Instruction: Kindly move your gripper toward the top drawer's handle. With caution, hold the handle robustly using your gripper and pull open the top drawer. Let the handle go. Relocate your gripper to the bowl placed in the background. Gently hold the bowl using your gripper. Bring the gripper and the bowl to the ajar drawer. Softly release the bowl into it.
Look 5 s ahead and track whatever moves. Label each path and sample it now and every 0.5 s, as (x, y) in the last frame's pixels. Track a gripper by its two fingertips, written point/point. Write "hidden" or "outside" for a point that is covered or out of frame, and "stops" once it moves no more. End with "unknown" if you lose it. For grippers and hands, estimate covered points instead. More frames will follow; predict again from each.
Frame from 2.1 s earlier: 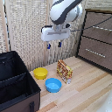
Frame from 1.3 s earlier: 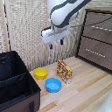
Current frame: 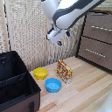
brown fabric drawer with silver handle: (99, 27) (99, 27) (99, 27) (99, 27) (99, 27) (99, 27) (99, 27) (99, 28) (98, 28) (98, 29) (96, 30)
gripper: (68, 36)/(61, 44) (71, 34)/(65, 43) (74, 32)/(69, 42) (83, 28)/(78, 38) (90, 27)/(85, 36) (97, 26)/(93, 36) (101, 25)/(97, 34) (99, 27)/(96, 35) (96, 28)/(96, 30) (95, 29)/(94, 30) (90, 30)/(90, 32)

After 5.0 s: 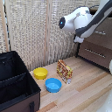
brown fabric drawer with silver handle: (96, 30) (94, 32) stops
gripper: (90, 30)/(90, 32) (83, 33)/(83, 34) (82, 33)/(81, 35) (77, 31)/(75, 40) (71, 32)/(69, 42) (72, 33)/(68, 43) (70, 38)/(65, 47) (67, 43)/(61, 51) (63, 47)/(57, 54) (59, 51)/(52, 57) (55, 58)/(48, 63)

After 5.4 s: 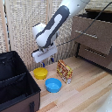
yellow bowl: (41, 73) (41, 73) (41, 73) (41, 73) (38, 73) (37, 67) (37, 57) (39, 43) (46, 29) (55, 16) (64, 4)
gripper: (53, 61)/(45, 65) (50, 67)/(42, 70) (50, 71)/(41, 74) (49, 71)/(41, 74) (46, 72)/(43, 73) (43, 69)/(42, 69) (43, 56)/(43, 56) (46, 42)/(46, 42) (53, 27)/(53, 27) (63, 14)/(63, 14) (72, 0)/(72, 0)

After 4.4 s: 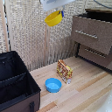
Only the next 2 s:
yellow bowl: (54, 19) (62, 5) (74, 2) (86, 1) (92, 1)
gripper: (61, 17)/(61, 17) (70, 3)/(69, 3) outside outside outside

